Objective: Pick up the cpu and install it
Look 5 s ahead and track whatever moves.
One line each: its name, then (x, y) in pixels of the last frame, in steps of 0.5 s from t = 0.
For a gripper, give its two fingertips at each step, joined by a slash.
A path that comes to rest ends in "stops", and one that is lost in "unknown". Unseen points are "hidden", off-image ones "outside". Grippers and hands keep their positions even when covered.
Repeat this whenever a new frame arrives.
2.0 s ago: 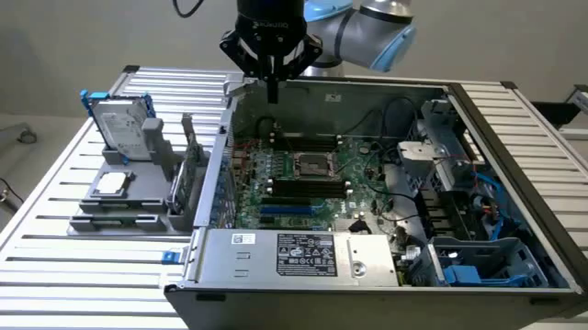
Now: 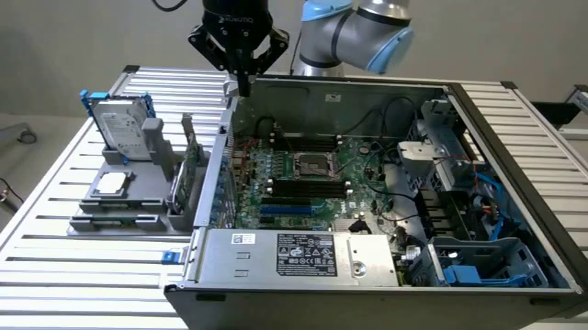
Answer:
gripper: (245, 94)/(245, 94) (233, 93)/(232, 93) (220, 92)/(220, 92) (205, 91)/(205, 91) (190, 91)/(189, 91) (176, 92)/(175, 91) (164, 92)/(164, 92) (157, 92)/(157, 92) (148, 91)/(148, 91) (137, 88)/(136, 88) (130, 87)/(129, 87)

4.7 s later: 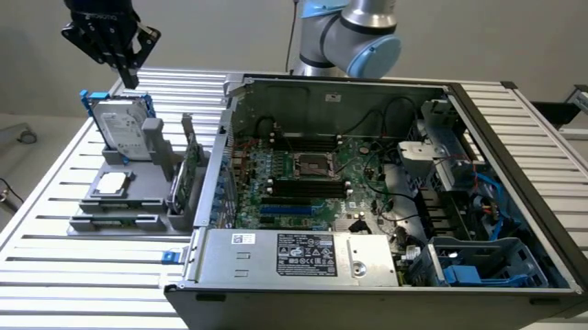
gripper: (133, 87)/(133, 87) (128, 89)/(127, 89) (117, 93)/(117, 93) (104, 96)/(103, 96) (92, 99)/(91, 99) (87, 102)/(86, 102) (86, 102)/(86, 102) (86, 102)/(86, 102) (86, 102)/(86, 102) (87, 103)/(85, 102) (93, 103)/(79, 102)

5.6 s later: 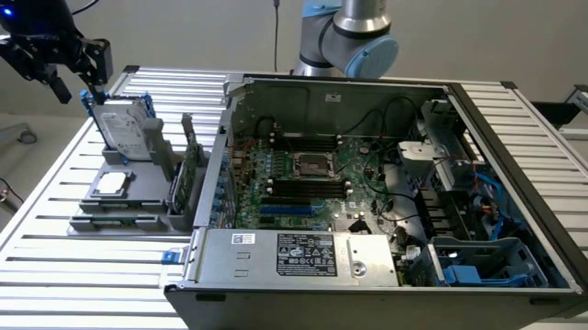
gripper: (100, 104)/(71, 103) (103, 109)/(71, 108) (103, 115)/(71, 114) (102, 122)/(69, 121) (101, 126)/(68, 125) (101, 130)/(68, 129) (103, 134)/(70, 134) (105, 138)/(73, 138) (108, 142)/(76, 142) (110, 146)/(78, 147) (114, 150)/(78, 150)

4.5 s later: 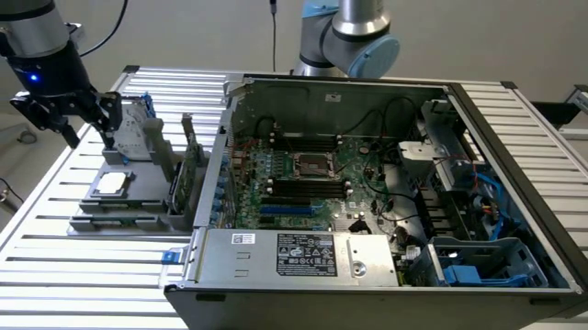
gripper: (110, 146)/(78, 147) (114, 150)/(78, 150) (115, 153)/(80, 153) (117, 157)/(83, 157) (119, 160)/(85, 161) (121, 164)/(87, 164) (123, 167)/(89, 168) (125, 171)/(92, 171) (126, 174)/(93, 174) (126, 177)/(94, 177) (127, 180)/(95, 181)

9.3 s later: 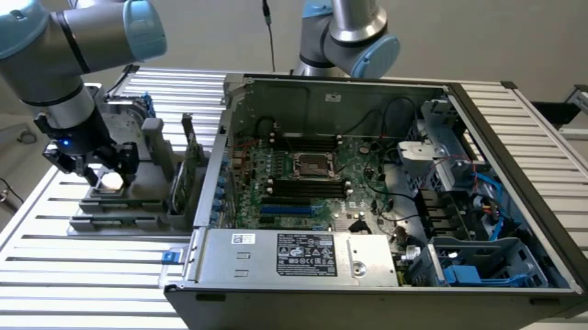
silver cpu chip: (111, 182) (111, 182) (112, 182) (112, 182) (112, 182) (112, 182) (112, 181) (110, 179) (107, 171) (104, 163) (102, 154)
gripper: (129, 184)/(97, 184) (129, 184)/(97, 185) (129, 185)/(97, 185) (129, 185)/(98, 186) (129, 185)/(98, 186) (127, 186)/(102, 186) (127, 186)/(102, 186) (126, 184)/(101, 184) (123, 178)/(98, 178) (119, 170)/(93, 170) (115, 162)/(88, 161)

